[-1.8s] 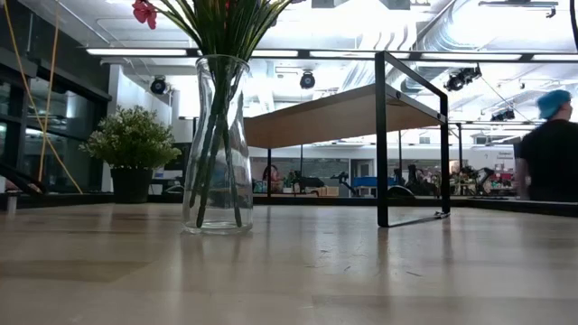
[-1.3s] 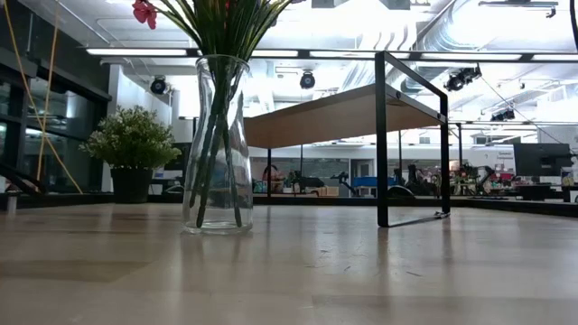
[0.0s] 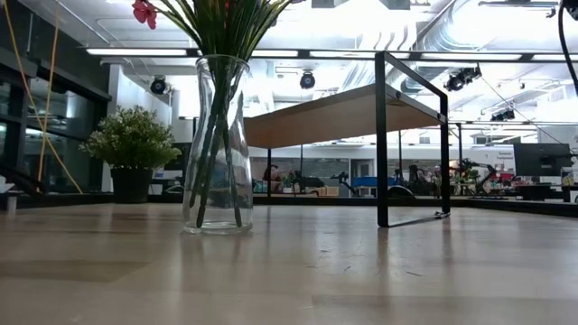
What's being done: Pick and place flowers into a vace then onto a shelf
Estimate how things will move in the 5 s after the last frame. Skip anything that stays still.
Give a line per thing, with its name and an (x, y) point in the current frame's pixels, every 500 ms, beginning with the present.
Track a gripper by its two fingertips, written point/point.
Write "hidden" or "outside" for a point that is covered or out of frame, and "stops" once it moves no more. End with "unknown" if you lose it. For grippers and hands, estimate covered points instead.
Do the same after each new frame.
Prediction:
left gripper: outside outside outside outside outside (65, 26)/(82, 23) outside outside outside outside (12, 145)/(30, 137)

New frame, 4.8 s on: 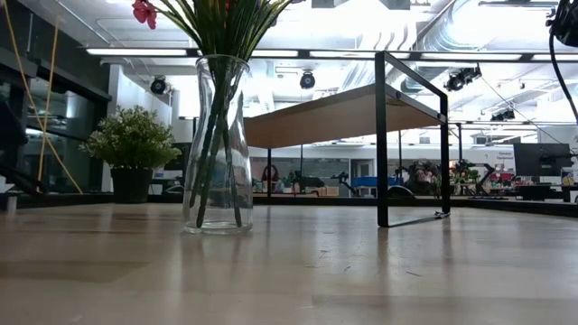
left gripper: (9, 146)/(25, 140) (18, 143)/(37, 132) (24, 143)/(48, 128) (23, 152)/(59, 138) (22, 162)/(70, 147) (47, 154)/(101, 138) (110, 119)/(160, 101) (172, 85)/(219, 65) (191, 92)/(238, 76) (182, 115)/(225, 105) (199, 114)/(249, 109)

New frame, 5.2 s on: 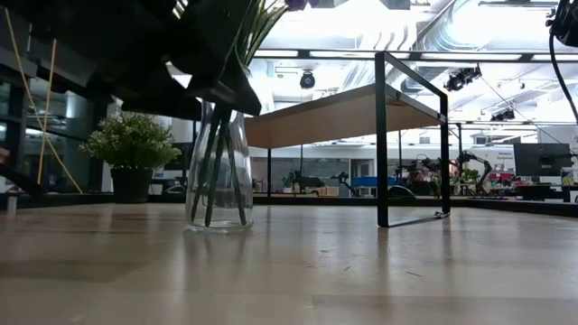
glass vase with flowers: (223, 116) (224, 117) (225, 117) (224, 117) (223, 117) (225, 99) (232, 56) (240, 13) hidden (251, 3) (254, 10)
left gripper: (206, 114)/(258, 110) (207, 124)/(256, 123) (208, 134)/(254, 136) (211, 126)/(258, 126) (213, 118)/(261, 115) (215, 113)/(264, 109) outside outside outside outside outside

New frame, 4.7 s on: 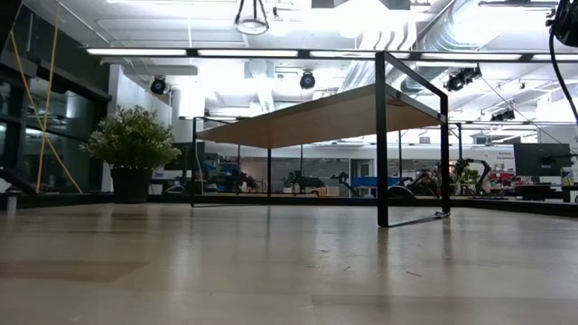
glass vase with flowers: (251, 3) (256, 15) (260, 27) (259, 44) (258, 61) stops
left gripper: outside outside (252, 39)/(272, 40) (250, 61)/(270, 63) (247, 84)/(267, 86) (247, 87)/(268, 89) (247, 90)/(268, 92) (247, 90)/(269, 92) (247, 90)/(272, 93) (249, 86)/(278, 89) (252, 75)/(286, 78)

